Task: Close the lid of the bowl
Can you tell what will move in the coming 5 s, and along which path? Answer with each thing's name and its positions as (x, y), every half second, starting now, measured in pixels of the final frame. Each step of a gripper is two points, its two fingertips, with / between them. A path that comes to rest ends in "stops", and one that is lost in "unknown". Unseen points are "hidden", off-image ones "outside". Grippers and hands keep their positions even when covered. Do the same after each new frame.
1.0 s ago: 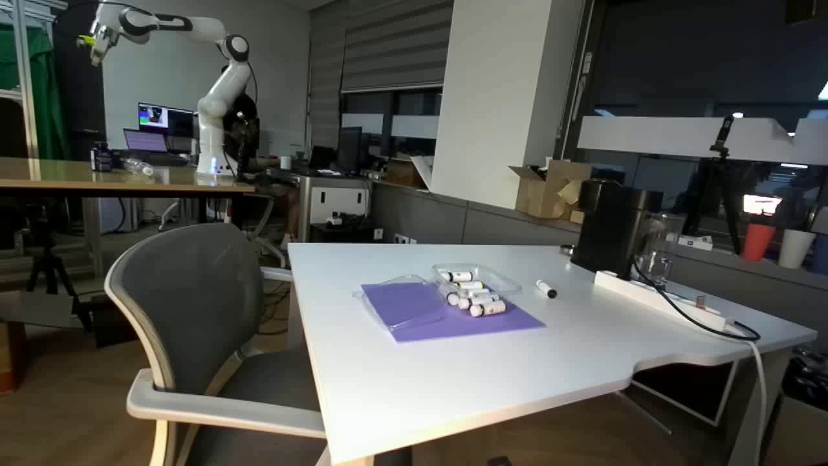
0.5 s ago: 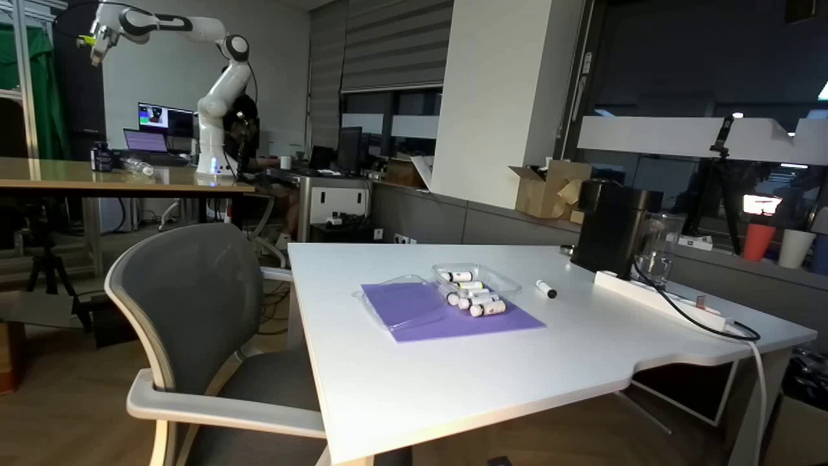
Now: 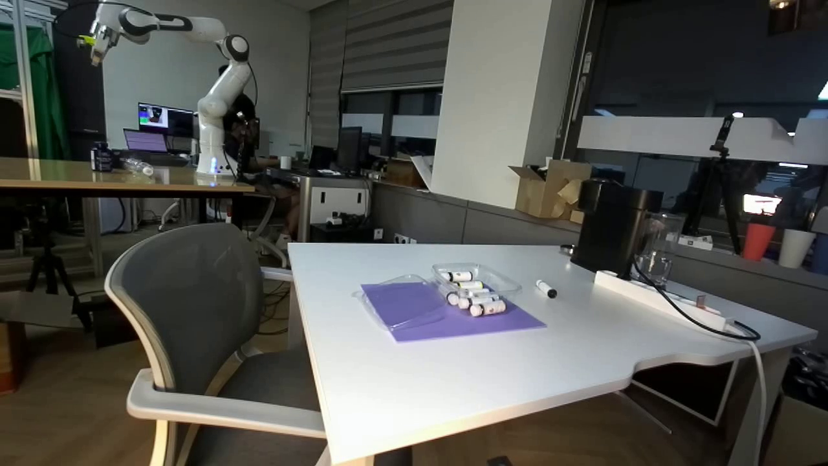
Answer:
gripper: (810, 24)/(784, 30) (662, 133)/(660, 154) (575, 214)/(595, 248) (563, 219)/(584, 252) (533, 222)/(561, 257) (460, 271)/(489, 305) (412, 300)/(438, 335) (380, 290)/(407, 327) (378, 279)/(405, 315) (383, 268)/(404, 307) (388, 275)/(408, 314)

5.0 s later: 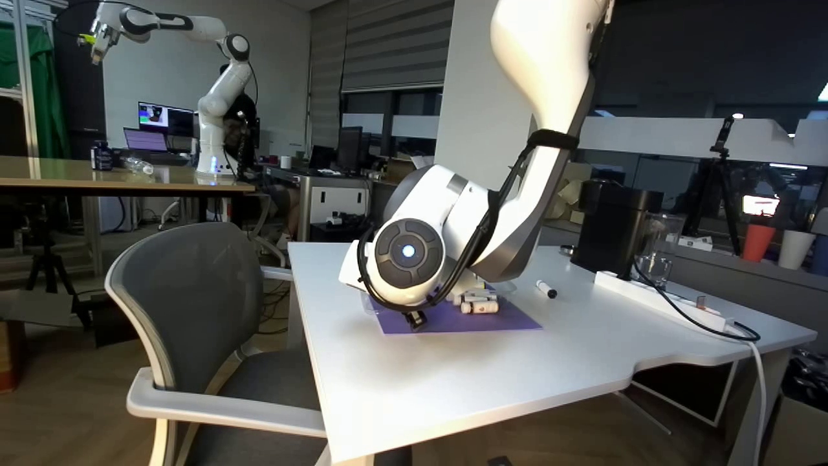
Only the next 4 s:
clear plastic hinged lid: (402, 293) hidden hidden hidden (437, 269) (458, 269) (474, 276) stops
gripper: (388, 275)/(408, 314) (385, 261)/(402, 301) (386, 238)/(401, 278) (398, 221)/(413, 258) (417, 181)/(431, 219) (479, 175)/(492, 213) (561, 219)/(575, 255) (563, 198)/(575, 227) (558, 192)/(558, 213)

